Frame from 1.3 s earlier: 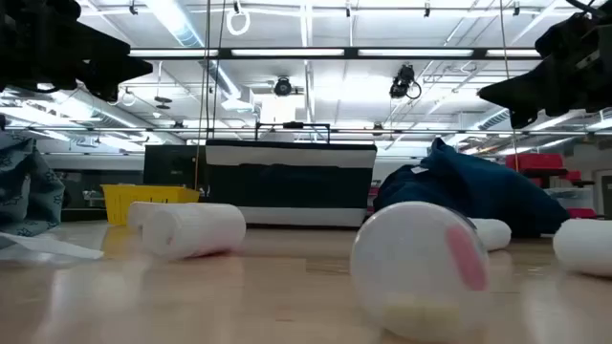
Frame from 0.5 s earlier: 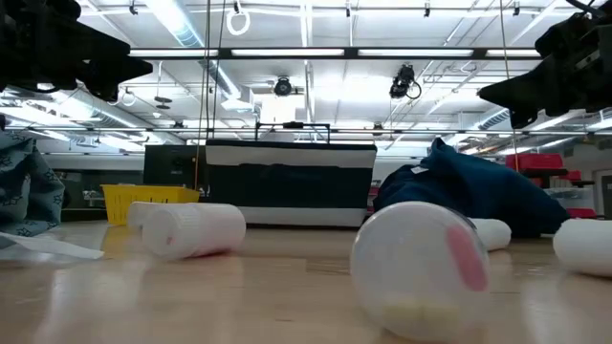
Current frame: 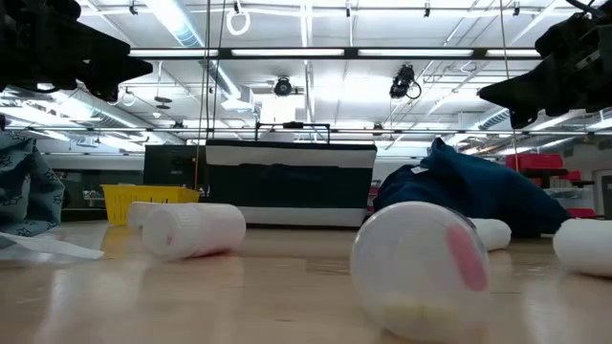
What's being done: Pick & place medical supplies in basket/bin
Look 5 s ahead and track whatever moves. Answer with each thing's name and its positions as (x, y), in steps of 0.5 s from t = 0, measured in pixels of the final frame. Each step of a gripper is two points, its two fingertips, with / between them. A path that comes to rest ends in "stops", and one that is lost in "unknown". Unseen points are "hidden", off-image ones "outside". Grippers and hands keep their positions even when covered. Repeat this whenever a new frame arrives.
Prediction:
robot's left gripper: (151, 67)/(130, 49) (151, 67)/(130, 49) (151, 67)/(130, 49) (152, 61)/(130, 40) (153, 62)/(134, 33) (152, 64)/(131, 40) (154, 79)/(137, 62) (157, 74)/(147, 59) (157, 74)/(146, 53) (157, 82)/(147, 64) (157, 88)/(148, 72)
robot's right gripper: (480, 95)/(480, 96) (480, 95)/(480, 96) (480, 95)/(480, 96) (480, 95)/(480, 96) (478, 95)/(478, 95) (478, 83)/(478, 83) (477, 94)/(476, 94) (466, 112)/(465, 122) (470, 87)/(455, 109) (432, 106)/(416, 114) (449, 136)/(421, 135)

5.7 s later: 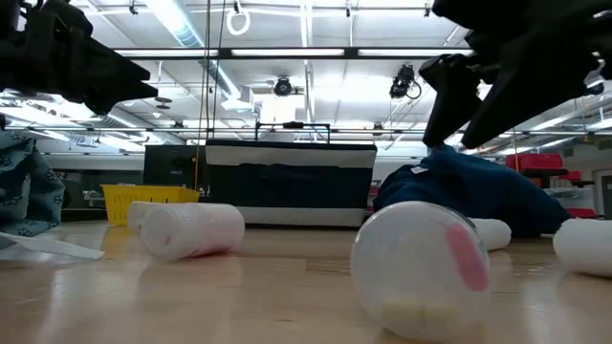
small clear pill bottle with white cap: (157, 216) (157, 216) (157, 216) (157, 216) (157, 216) (159, 216) (161, 209) (228, 109) (228, 33) (225, 54) (228, 61)
robot's left gripper: (157, 92)/(150, 76) (169, 116)/(167, 104) (167, 176)/(167, 174) (154, 214)/(157, 220) (152, 216)/(155, 220) (151, 217)/(151, 220) (158, 209)/(152, 214) (221, 126)/(215, 123) (232, 63)/(221, 50) (231, 74)/(220, 63) (235, 78)/(225, 68)
robot's right gripper: (466, 143)/(429, 142) (463, 145)/(430, 143) (473, 155)/(439, 151) (474, 155)/(440, 152) (469, 149)/(435, 148) (467, 149)/(434, 147) (462, 144)/(430, 143) (450, 133)/(421, 135) (379, 15)/(359, 40) outside (475, 16)/(451, 41)

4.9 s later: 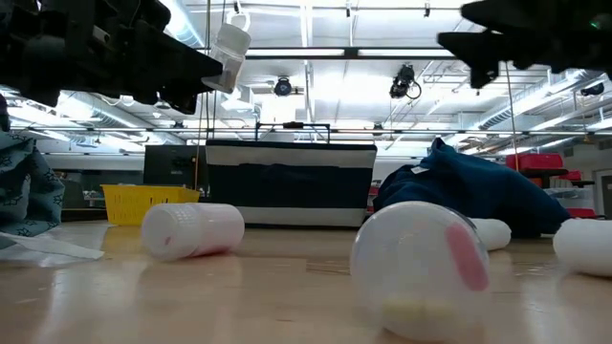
small clear pill bottle with white cap: (228, 58) (231, 70) (228, 73) (217, 73) (210, 74) (210, 81) (191, 99) (171, 142) (158, 180) hidden hidden
robot's left gripper: (234, 77)/(224, 67) (238, 83)/(229, 73) (229, 87)/(223, 79) (212, 79)/(205, 71) (213, 86)/(209, 79) (212, 89)/(208, 83) (190, 107)/(192, 103) (165, 143)/(172, 140) (148, 187)/(157, 186) (149, 187)/(169, 183) (168, 174)/(182, 162)
robot's right gripper: (461, 12)/(439, 37) (488, 36)/(463, 59) (488, 37)/(463, 60) (489, 38)/(464, 60) (489, 38)/(464, 61) (489, 38)/(464, 61) (489, 43)/(464, 66) stops

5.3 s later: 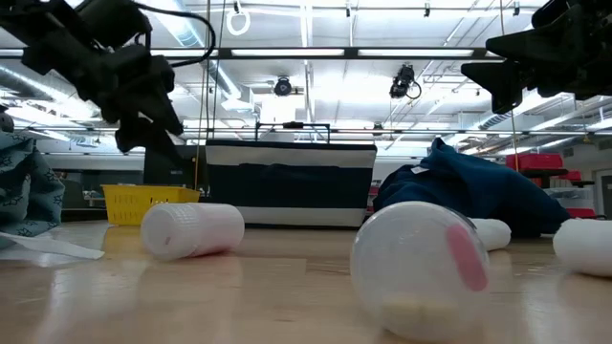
white bottle with pink pills: (192, 230) (192, 230) (192, 230) (192, 230) (193, 229) (189, 224) (243, 190) (265, 141) (237, 94) (195, 83) (184, 104)
robot's left gripper: (179, 154)/(182, 130) (182, 142)/(177, 100) (184, 173)/(188, 121) (199, 203)/(220, 162) (182, 243)/(198, 223) (186, 239)/(184, 237) (248, 204)/(239, 203) (315, 91)/(308, 71) (254, 93)/(258, 85) (185, 88)/(197, 90) (174, 114)/(187, 117)
robot's right gripper: (486, 46)/(462, 68) (483, 52)/(461, 73) (484, 62)/(461, 81) (484, 71)/(461, 88) (483, 72)/(461, 89) (483, 78)/(461, 94) (479, 85)/(460, 100) stops

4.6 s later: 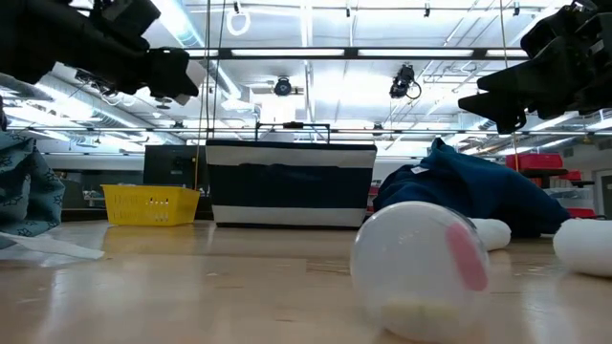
white bottle with pink pills: (188, 82) (183, 109) (178, 140) (174, 170) (167, 190) (160, 200) stops
navy and white striped fabric bin: (291, 184) (291, 184) (291, 184) (291, 184) (291, 184) (291, 184) (297, 184) (303, 184) stops
robot's left gripper: (183, 89)/(195, 91) (178, 119)/(189, 121) (172, 158)/(184, 158) (171, 193)/(183, 190) (168, 194)/(194, 187) (187, 174)/(207, 167) (200, 148)/(216, 140) (221, 96)/(222, 80) (255, 77)/(249, 32) (328, 65)/outside (389, 94)/outside

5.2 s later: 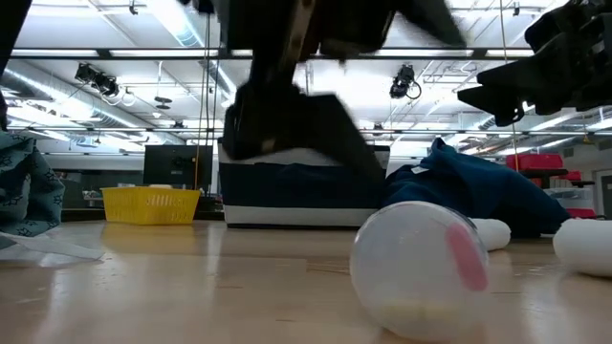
translucent bottle with pink and yellow pills: (421, 270) (421, 270) (421, 270) (407, 216) (384, 126) hidden hidden hidden hidden hidden (209, 97)
robot's left gripper: (377, 162)/(450, 43) (357, 241)/(434, 164) (385, 275)/(478, 191) (351, 299)/(393, 272) (331, 233)/(353, 205) outside outside outside outside (238, 55)/(250, 51) (196, 104)/(211, 104)
robot's right gripper: (477, 79)/(458, 95) (473, 88)/(457, 102) (470, 93)/(456, 105) (468, 96)/(456, 107) (468, 98)/(456, 109) (468, 98)/(456, 109) (468, 98)/(456, 109) (468, 97)/(456, 109) (469, 103)/(457, 114) (469, 105)/(457, 116) (470, 109)/(458, 120)

